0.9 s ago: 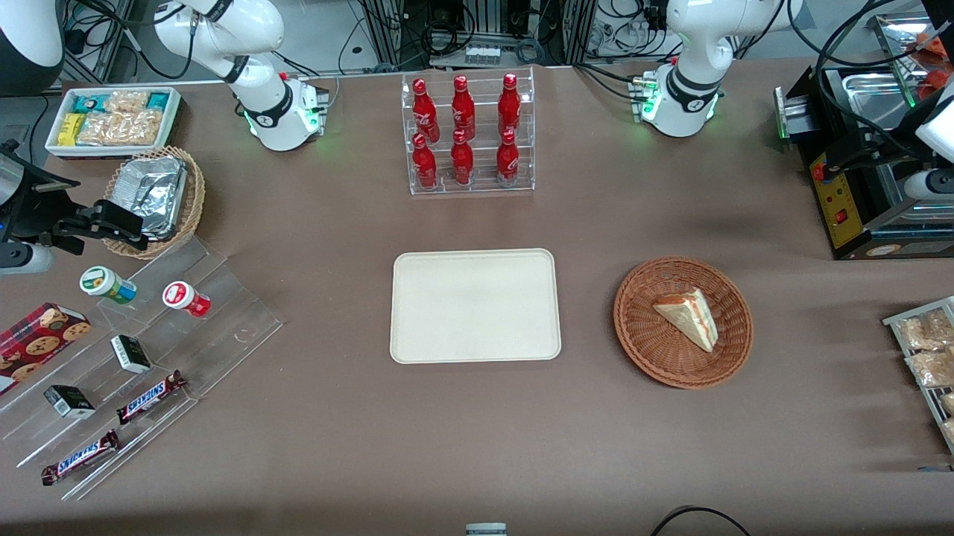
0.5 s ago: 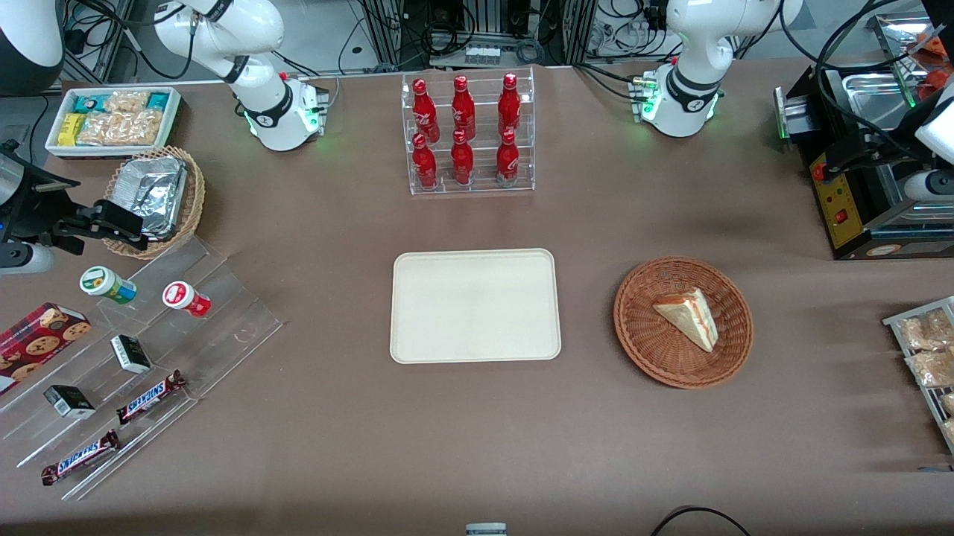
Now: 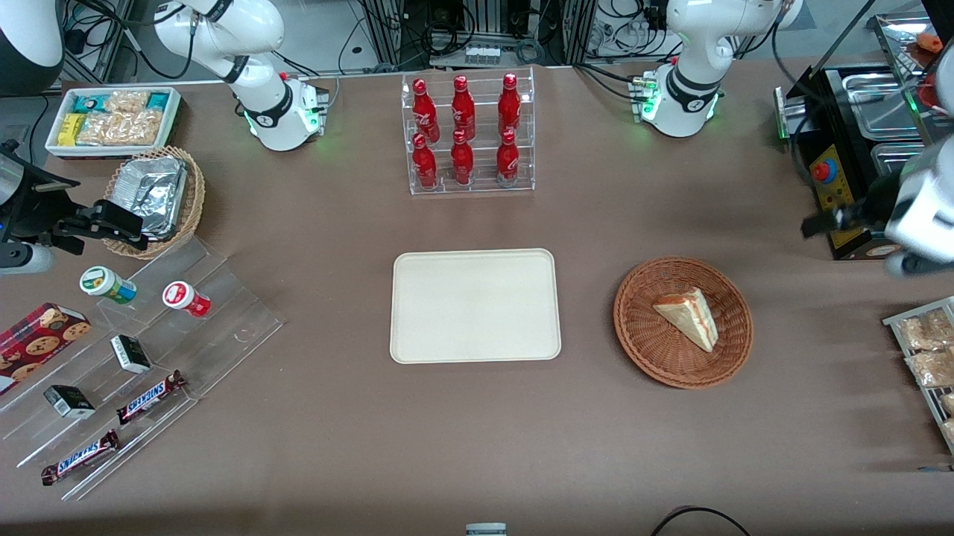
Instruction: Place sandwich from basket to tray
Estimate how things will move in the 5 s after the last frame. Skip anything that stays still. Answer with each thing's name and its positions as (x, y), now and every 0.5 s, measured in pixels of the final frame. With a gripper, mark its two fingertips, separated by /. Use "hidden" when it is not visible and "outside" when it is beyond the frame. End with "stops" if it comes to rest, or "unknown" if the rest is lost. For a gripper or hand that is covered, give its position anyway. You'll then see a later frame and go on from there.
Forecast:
triangular sandwich: (689, 317) (689, 317) (689, 317) (689, 317) (689, 318) (689, 319) (666, 318) (628, 314) (588, 310) (525, 324) (509, 322)
gripper: (805, 235)/(860, 221) (749, 314)/(784, 285) (712, 334)/(730, 297) (696, 324)/(714, 289) (688, 321)/(706, 287) (674, 316)/(688, 293) (687, 303)/(694, 294) (681, 288)/(687, 283) (575, 277)/(582, 274) (516, 299)/(522, 297) (505, 299)/(511, 298)

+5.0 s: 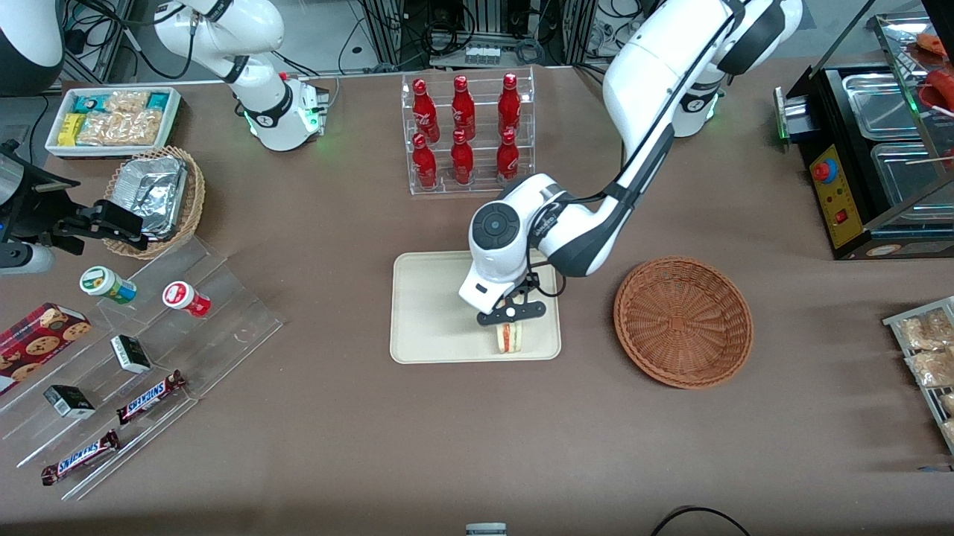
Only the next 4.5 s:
gripper: (505, 299)/(511, 298) (499, 299)/(505, 298) (490, 297)/(506, 295) (492, 298)/(535, 289) (583, 285)/(630, 261) (677, 260)/(729, 238) (755, 241)/(810, 221) (813, 232)/(870, 216) (819, 211)/(878, 203) (819, 201)/(881, 196)

